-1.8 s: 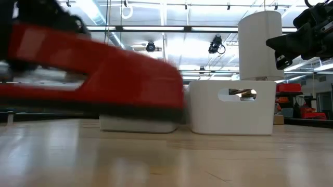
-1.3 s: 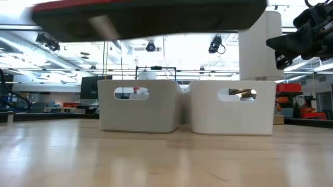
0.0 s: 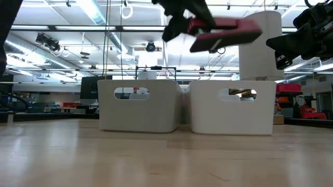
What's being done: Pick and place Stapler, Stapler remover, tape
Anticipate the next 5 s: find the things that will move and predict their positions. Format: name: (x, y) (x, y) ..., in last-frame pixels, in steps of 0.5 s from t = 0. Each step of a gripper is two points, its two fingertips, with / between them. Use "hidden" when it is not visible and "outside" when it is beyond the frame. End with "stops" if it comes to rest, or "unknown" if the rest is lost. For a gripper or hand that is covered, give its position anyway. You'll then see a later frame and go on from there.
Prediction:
red stapler: (225, 34) (217, 56) (218, 62) (219, 67) (220, 73) (217, 76) (215, 78) (231, 94) (234, 101) stops
robot's left gripper: (206, 37)/(213, 25) (203, 56)/(212, 45) (191, 64)/(202, 56) (199, 61)/(211, 52) (210, 72)/(222, 63) (206, 76)/(219, 68) (204, 77)/(220, 67) (201, 79)/(224, 64) (210, 70)/(232, 53) (201, 46)/(219, 32) (194, 30)/(197, 27)

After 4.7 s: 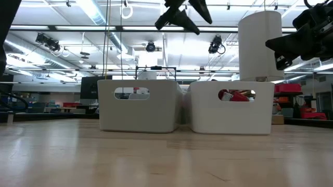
robot's left gripper: (199, 33)/(210, 23) (191, 30)/(192, 29) (184, 36)/(184, 35) (151, 48)/(151, 48) (105, 67)/(105, 67) (85, 69)/(85, 69) (83, 64)/(83, 64) (78, 62)/(78, 62) (78, 44)/(78, 44) (78, 40)/(77, 40) (78, 36)/(78, 36)

